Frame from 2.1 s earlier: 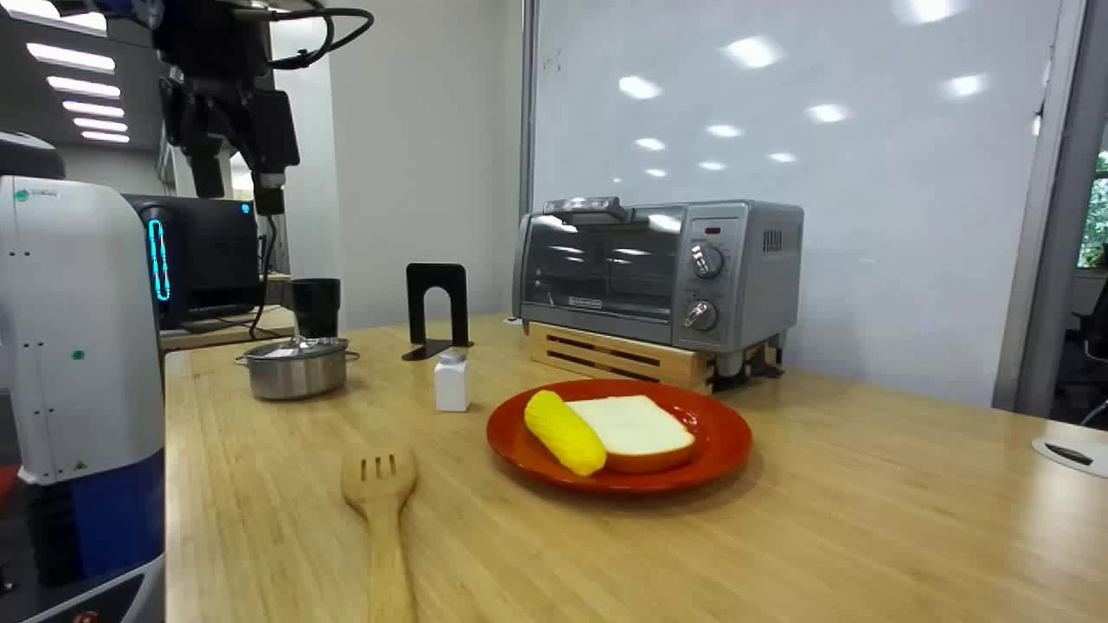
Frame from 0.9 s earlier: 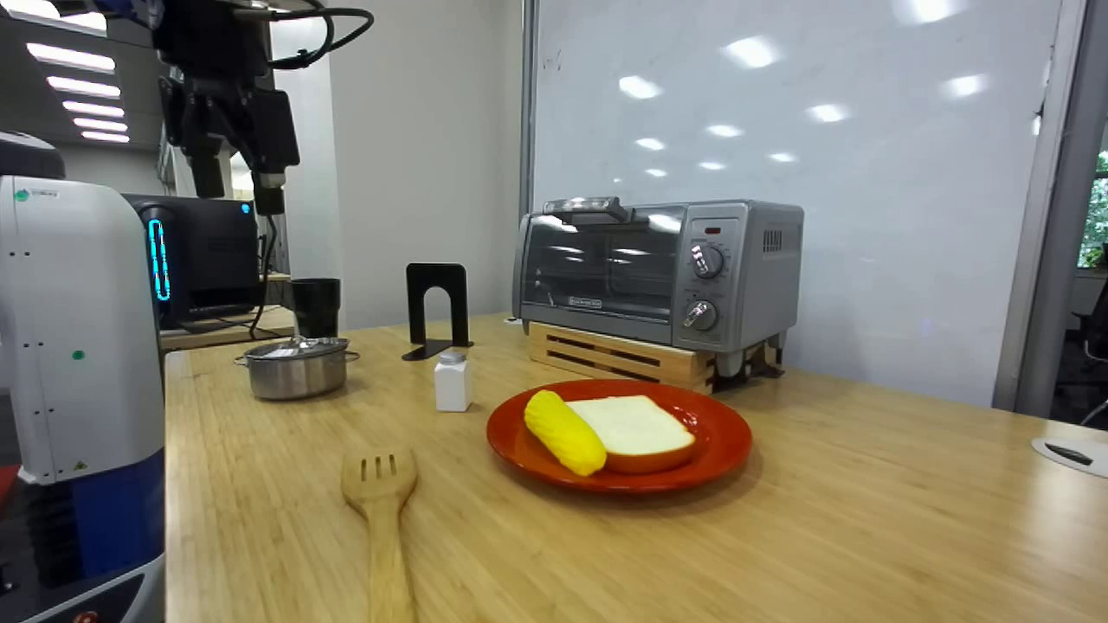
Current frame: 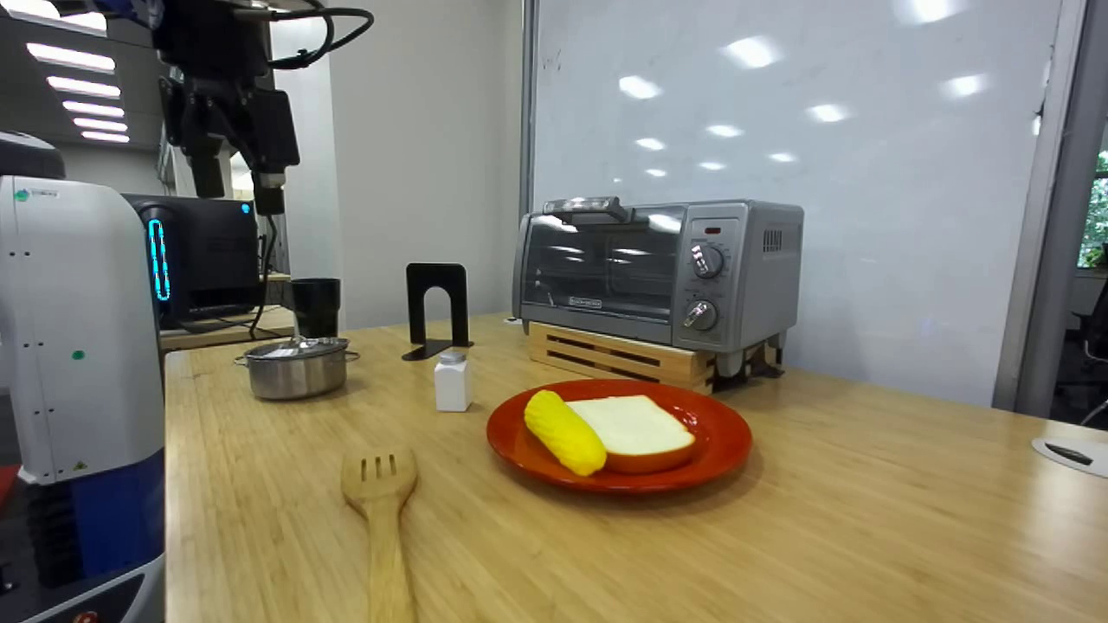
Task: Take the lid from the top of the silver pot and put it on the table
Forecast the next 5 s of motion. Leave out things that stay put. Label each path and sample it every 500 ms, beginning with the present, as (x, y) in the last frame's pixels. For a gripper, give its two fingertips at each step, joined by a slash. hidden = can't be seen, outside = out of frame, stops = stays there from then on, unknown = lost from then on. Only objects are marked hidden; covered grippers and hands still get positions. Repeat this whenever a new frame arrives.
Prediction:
gripper: (273, 211)/(216, 197) (283, 207)/(225, 192) (306, 206)/(247, 191) (299, 196)/(235, 182) (315, 172)/(235, 158) (339, 232)/(252, 216) (338, 285)/(251, 274) (347, 285)/(274, 283) (347, 281)/(275, 280) (347, 280)/(276, 280) (355, 277)/(289, 281)

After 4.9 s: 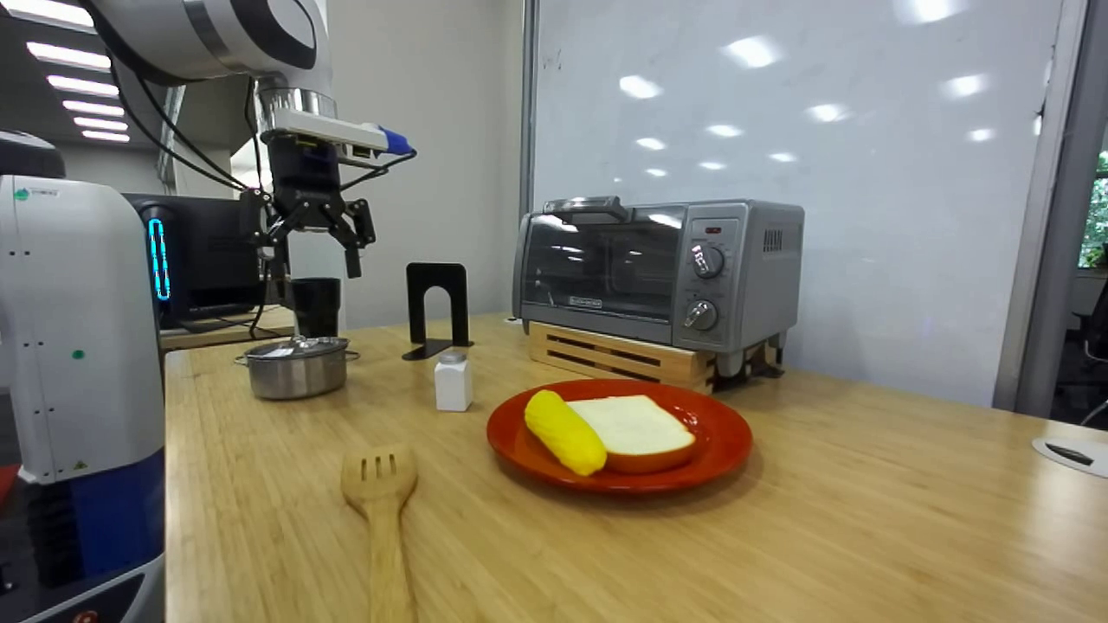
silver pot lid: (296, 348) (296, 348) (296, 348) (296, 348) (296, 348) (296, 348) (295, 348) (293, 348) (293, 348) (291, 318) (331, 297)
gripper: (353, 275)/(286, 279) (345, 297)/(280, 302) (330, 315)/(265, 319) (325, 321)/(260, 326) (327, 321)/(262, 326) (326, 327)/(262, 332) (324, 337)/(266, 342) (312, 342)/(289, 345) (301, 344)/(299, 344) (294, 318)/(292, 318) (317, 269)/(315, 270)

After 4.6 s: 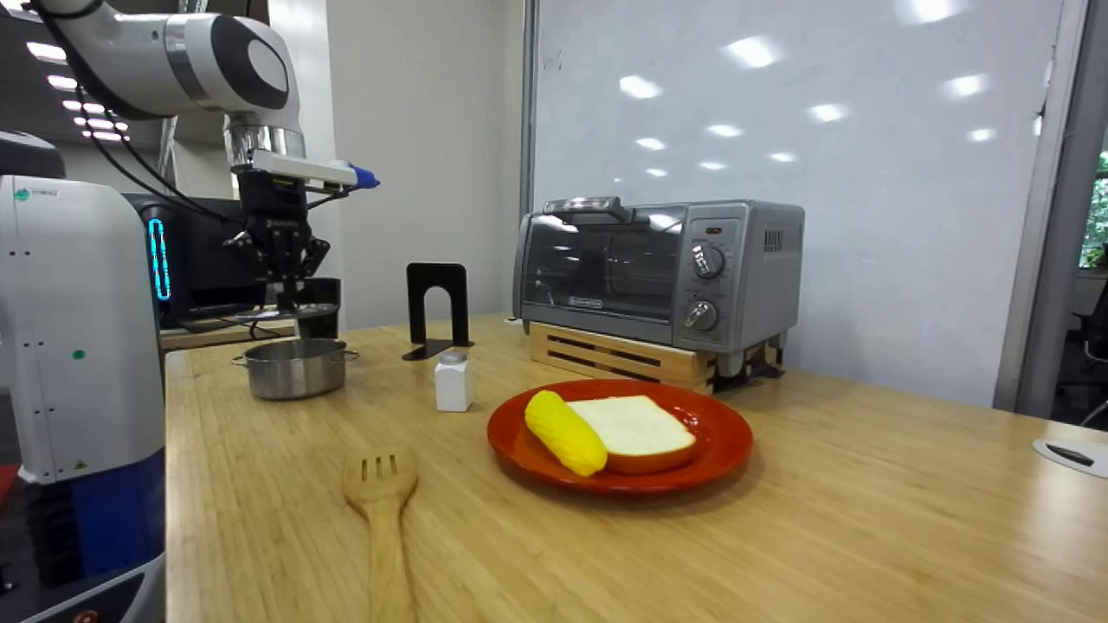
silver pot lid: (291, 311) (342, 294) (392, 276) (430, 282) (427, 319) (416, 335) (407, 348) (400, 361) stops
gripper: (293, 307)/(291, 307) (330, 264)/(327, 264) (401, 251)/(399, 252) (437, 277)/(435, 277) (431, 322)/(429, 322) (420, 333)/(419, 333) (406, 342)/(404, 342) (405, 359)/(403, 359) (403, 350)/(381, 356) (395, 283)/(348, 296) (384, 222)/(327, 236)

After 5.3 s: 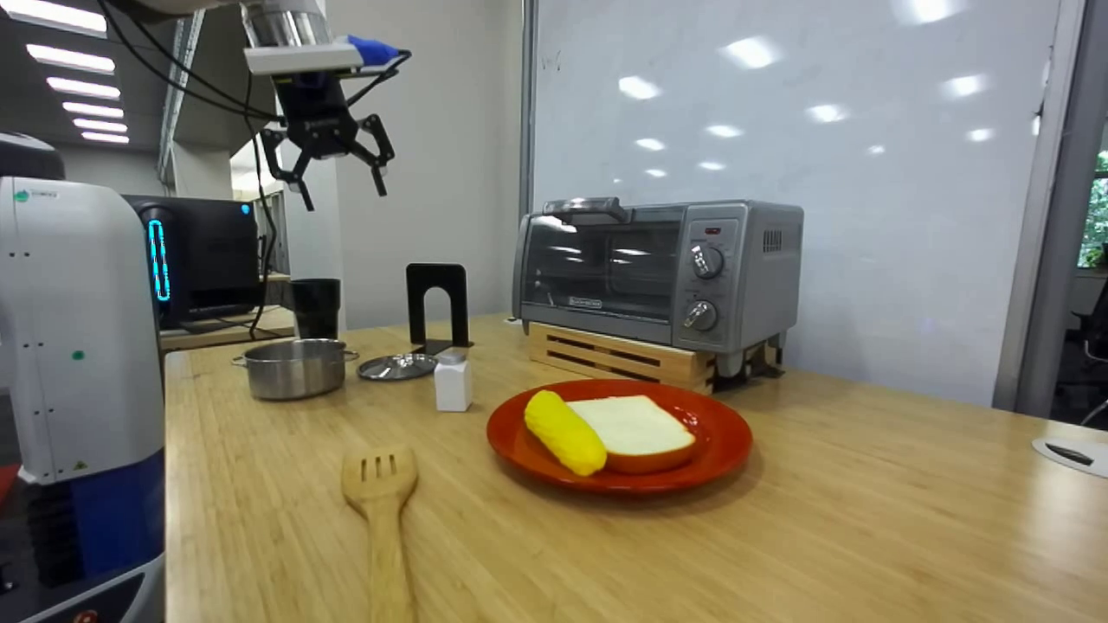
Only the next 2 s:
gripper: (381, 193)/(317, 208) (383, 141)/(311, 160) (412, 105)/(345, 126) (418, 133)/(355, 132) (366, 174)/(307, 147)

